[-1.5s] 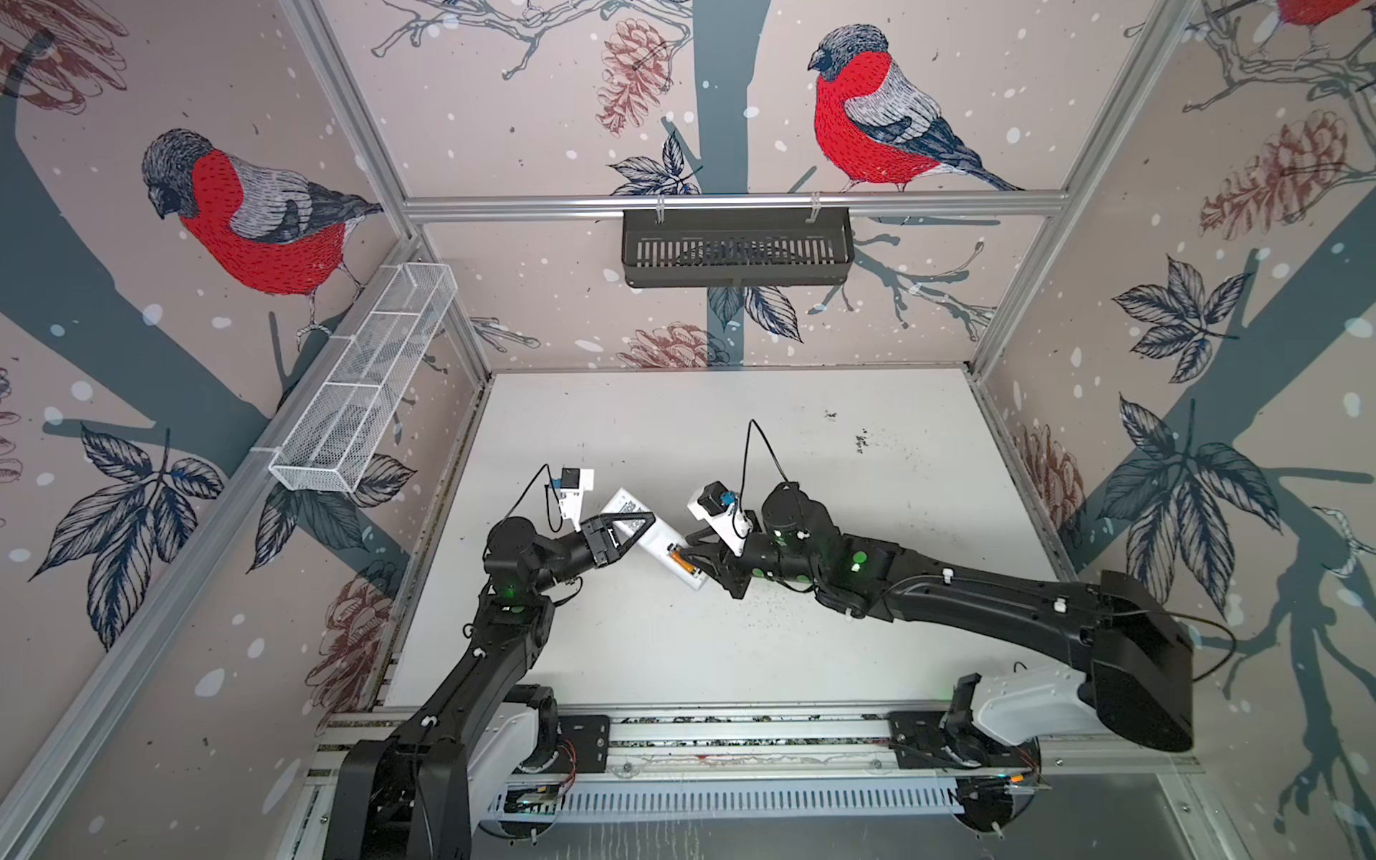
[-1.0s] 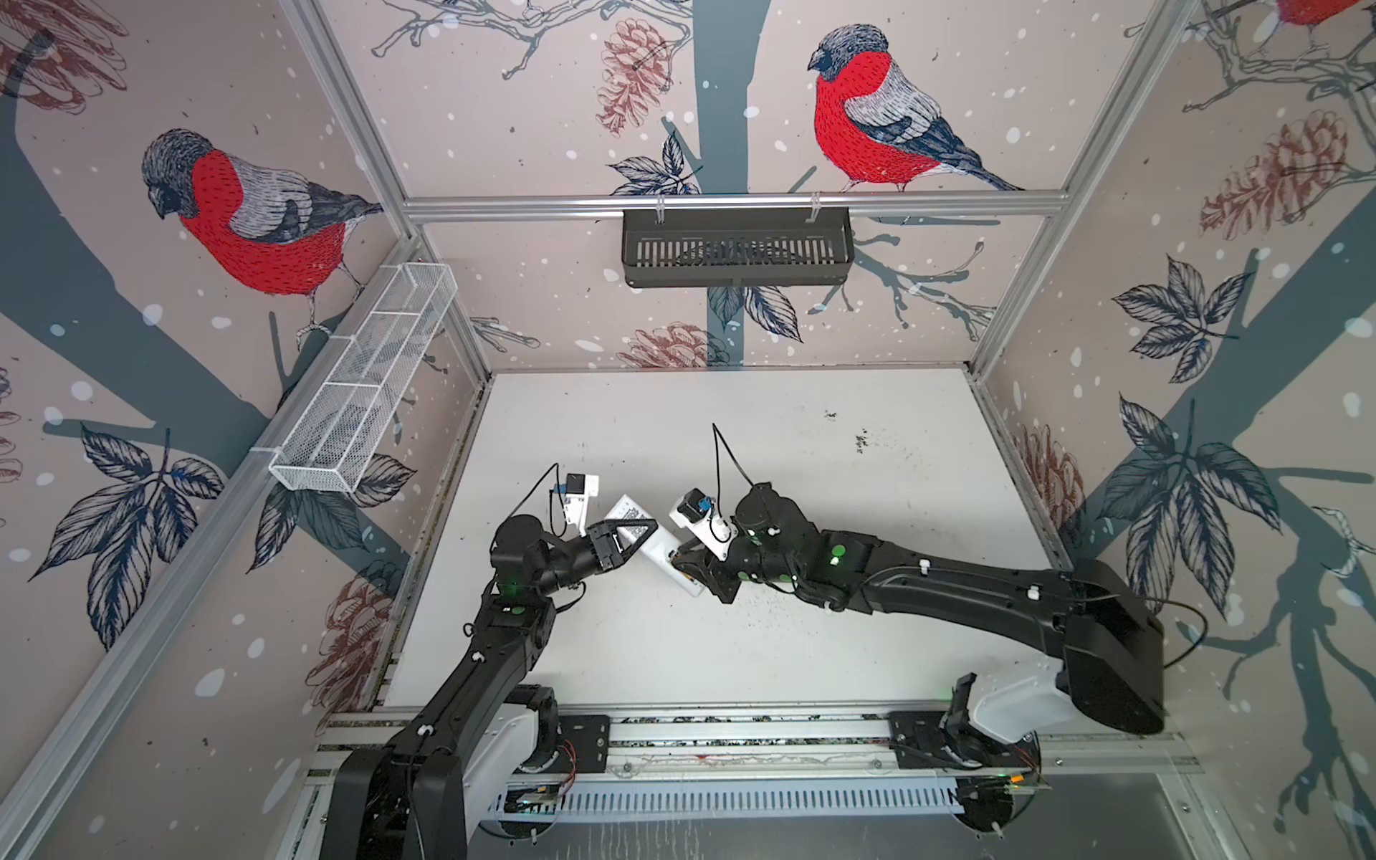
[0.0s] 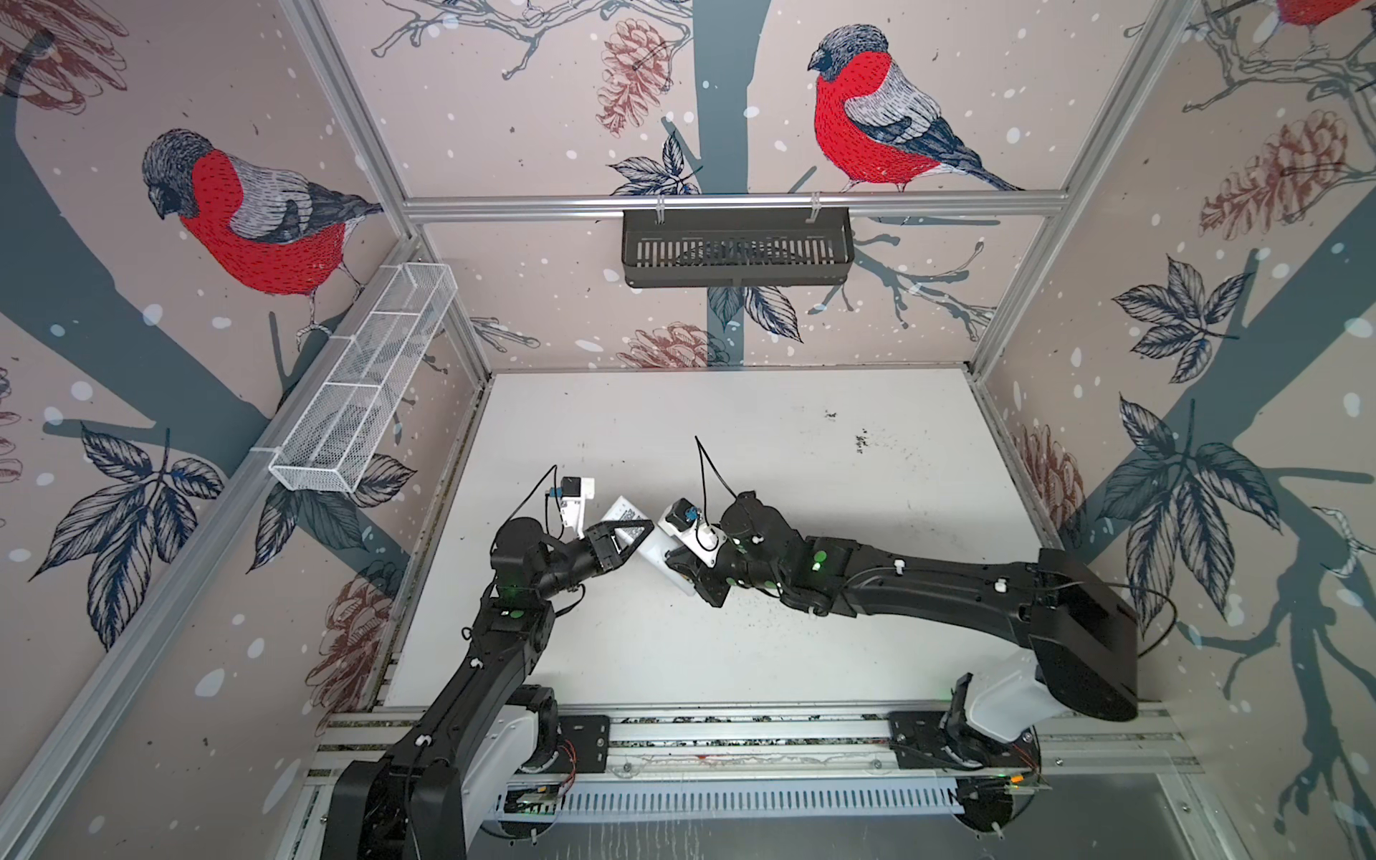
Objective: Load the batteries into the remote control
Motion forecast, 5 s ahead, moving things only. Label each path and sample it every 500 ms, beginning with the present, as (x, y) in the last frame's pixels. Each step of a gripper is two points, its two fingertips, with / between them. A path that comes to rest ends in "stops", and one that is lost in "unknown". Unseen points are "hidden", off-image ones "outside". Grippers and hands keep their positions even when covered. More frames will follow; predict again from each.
right gripper: (664, 557)/(671, 550) (662, 554)/(668, 548) (660, 551)/(666, 546) (661, 550)/(667, 545) (681, 556)/(694, 537) (692, 560)/(712, 527) (683, 562)/(701, 531) (677, 564)/(692, 542) (676, 566)/(688, 547) (684, 576)/(692, 565) (681, 574)/(690, 563)

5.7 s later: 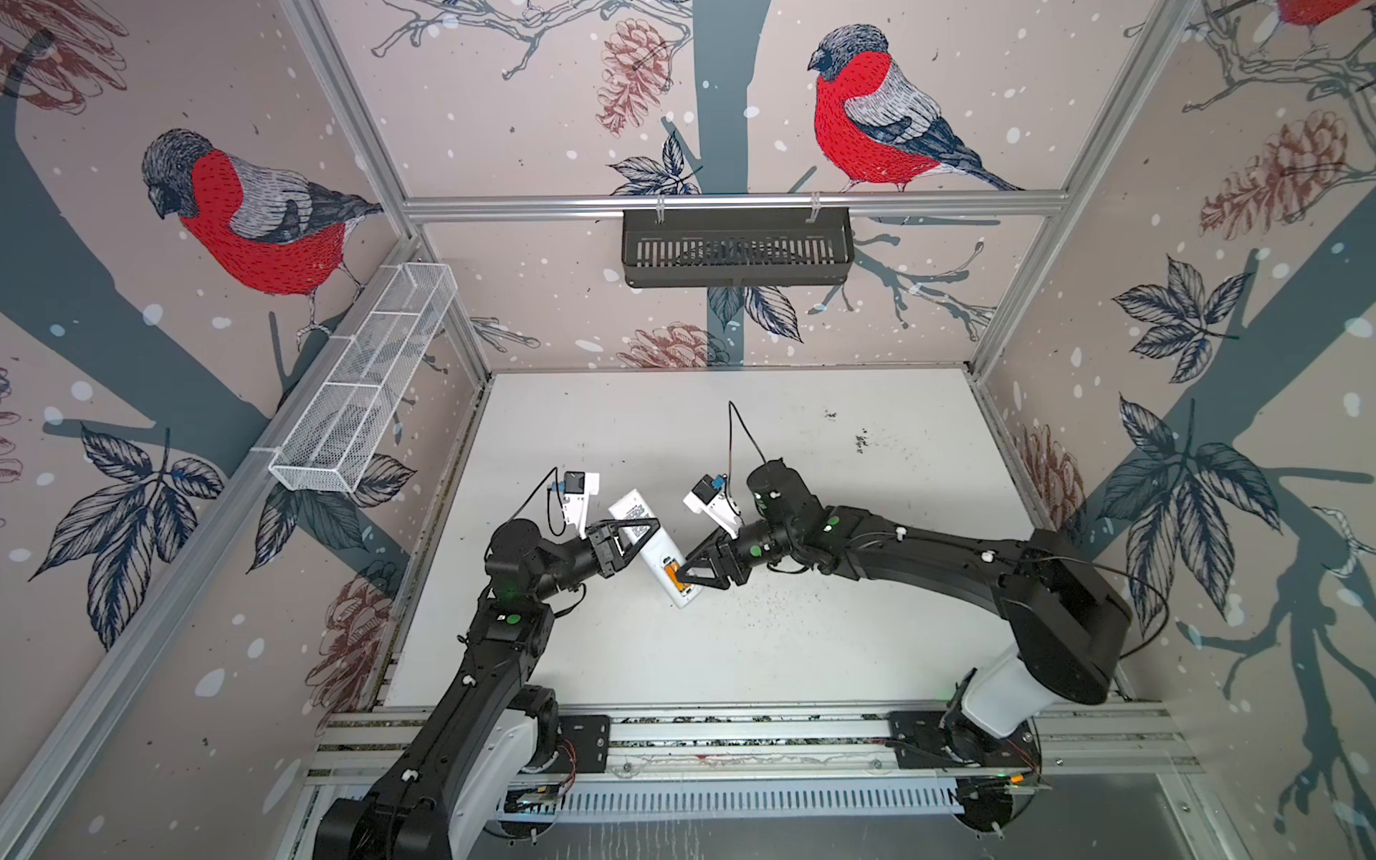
white battery cover: hidden hidden hidden hidden hidden (742, 525) (710, 539) (684, 550) stops
right gripper: (677, 574)/(686, 563) (762, 542)/(769, 533) (800, 548)/(802, 531) (821, 563)/(819, 535) (811, 565)/(806, 537) (757, 542)/(764, 530) (701, 545)/(712, 537) (676, 555)/(686, 547) stops

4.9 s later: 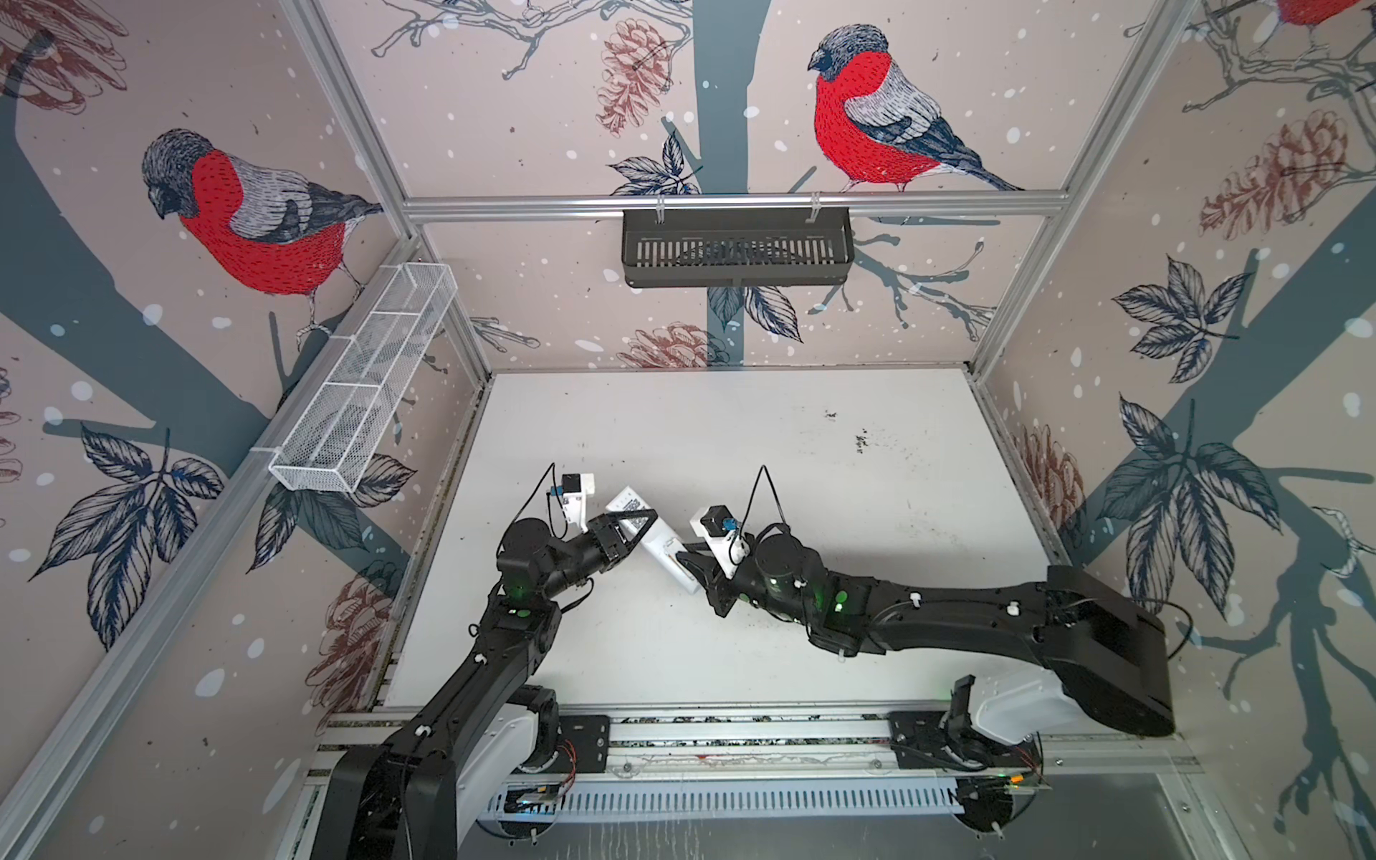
white battery cover: (682, 557) (688, 553) (710, 541) (733, 537) hidden hidden hidden hidden hidden (692, 528) (667, 551)
right gripper: (675, 557)/(686, 548) (682, 557)/(695, 545) (703, 550)/(721, 534) (723, 538)/(742, 524) (724, 525)/(737, 511) (722, 514)/(729, 500) (709, 513)/(710, 496) (701, 516)/(696, 496) (705, 530)/(702, 512) (680, 531)/(691, 525) (656, 551)/(667, 544)

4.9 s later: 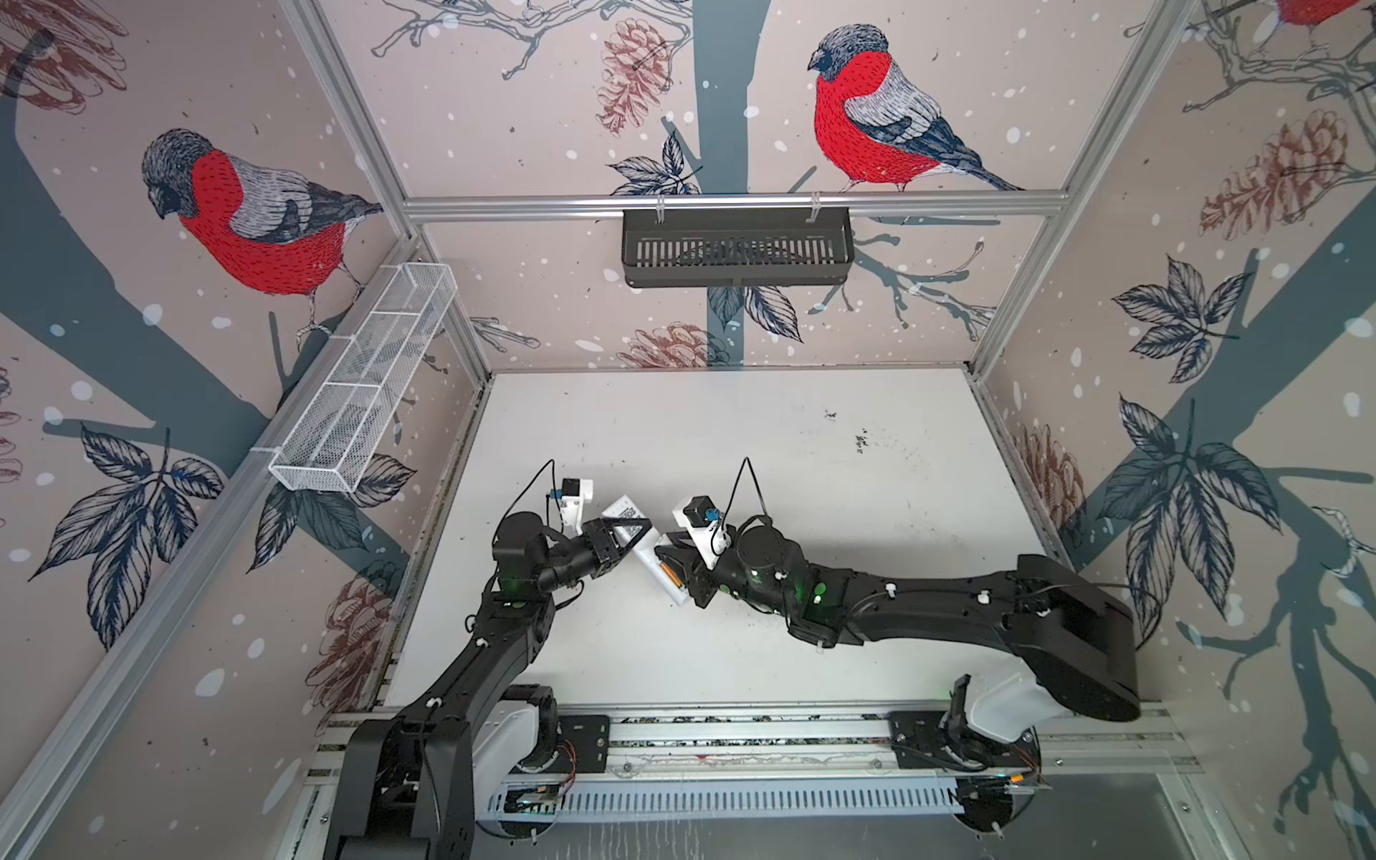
white remote control: (649, 550) (643, 546) (643, 546) (641, 544) (643, 546) (643, 543) (644, 540) (652, 544) (656, 546) (664, 546) (709, 522)
white battery cover: (667, 550) (667, 555) (664, 557) (662, 559) (664, 566) (665, 568) (670, 569) (678, 574) (682, 576) (690, 576) (727, 557)
left gripper: (649, 520)/(639, 535) (645, 516)/(634, 531) (645, 516)/(634, 531) (643, 514)/(632, 529) (645, 516)/(634, 531) (643, 513)/(632, 528) (645, 512)/(634, 528) (654, 516)/(643, 531) (658, 518)/(647, 533) (662, 520)/(654, 535) (667, 494)/(651, 507)
right gripper: (656, 550)/(667, 544) (656, 553)/(667, 546) (654, 553)/(664, 546) (651, 557)/(664, 548) (654, 564)/(664, 556) (658, 569)/(673, 556) (675, 551)/(702, 517) (674, 566)/(688, 540) (664, 570)/(684, 550) (673, 570)/(686, 557) (712, 542)/(722, 537)

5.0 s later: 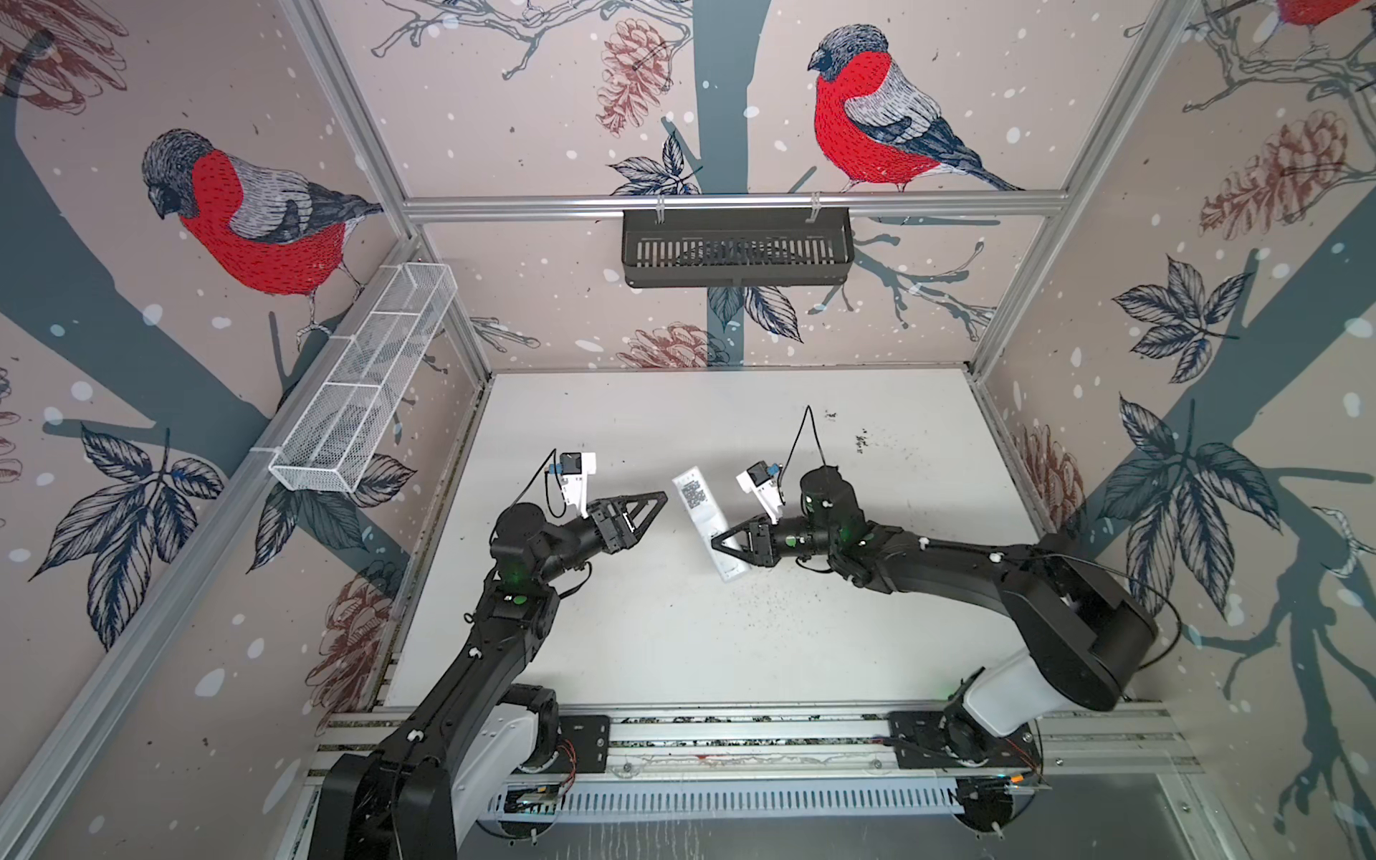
white remote control: (709, 522) hidden hidden (744, 520) stops
left gripper: (667, 494)/(651, 507) (647, 491)/(628, 493) (634, 497)/(610, 494) (633, 497)/(609, 494) (622, 500)/(586, 502) (604, 506)/(549, 515) (586, 513)/(513, 528) (590, 491)/(514, 501) (590, 480)/(516, 488) (584, 482)/(512, 493) (578, 484)/(507, 497)
right gripper: (712, 542)/(722, 537) (746, 535)/(752, 522) (758, 547)/(754, 523) (734, 549)/(732, 526) (758, 540)/(757, 513) (813, 522)/(816, 491) (868, 504)/(874, 469) (895, 494)/(904, 457) (904, 493)/(915, 455) stops

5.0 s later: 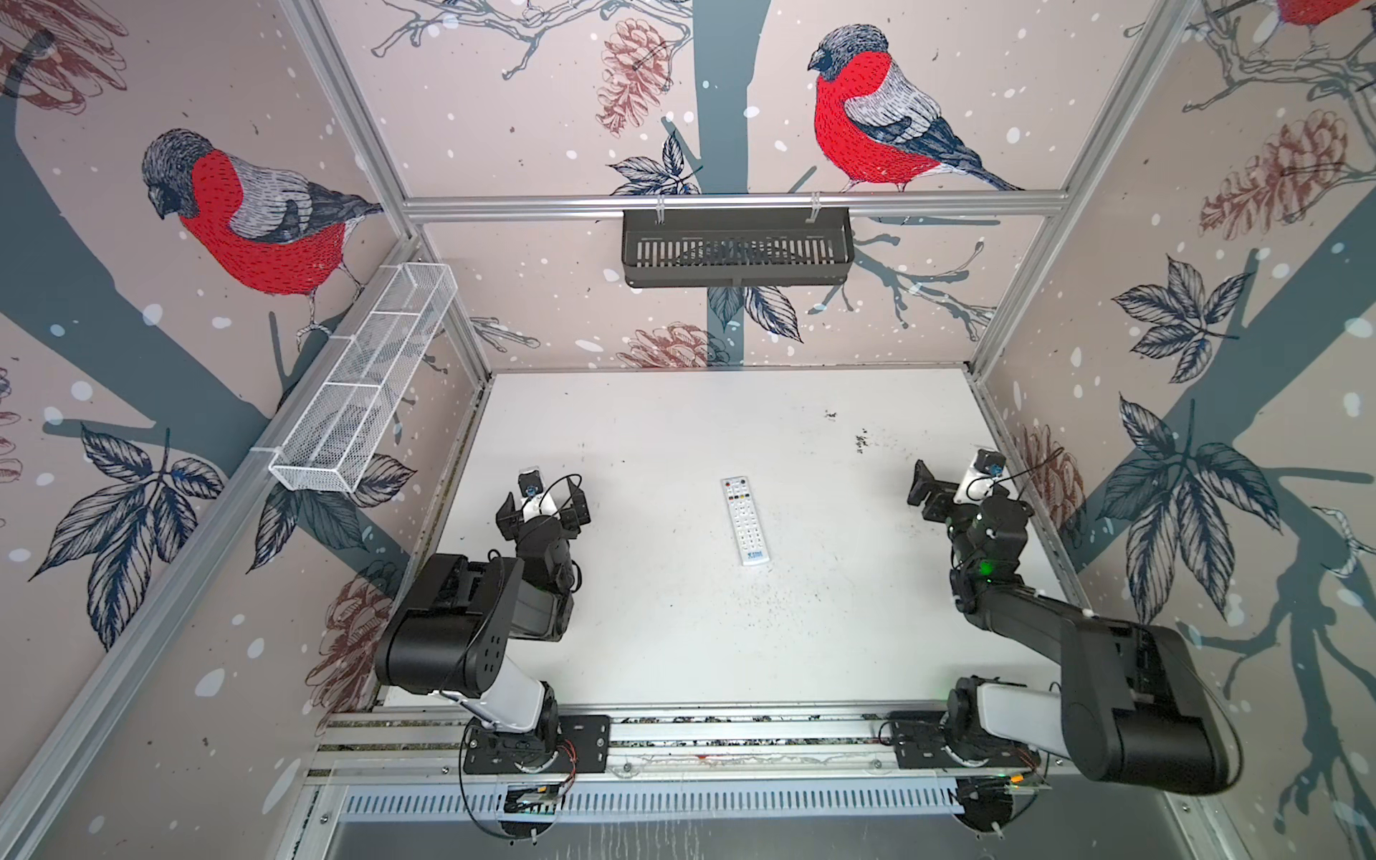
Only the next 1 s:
right gripper: (907, 501)/(918, 460) (879, 514)/(884, 473) (894, 514)/(905, 473)

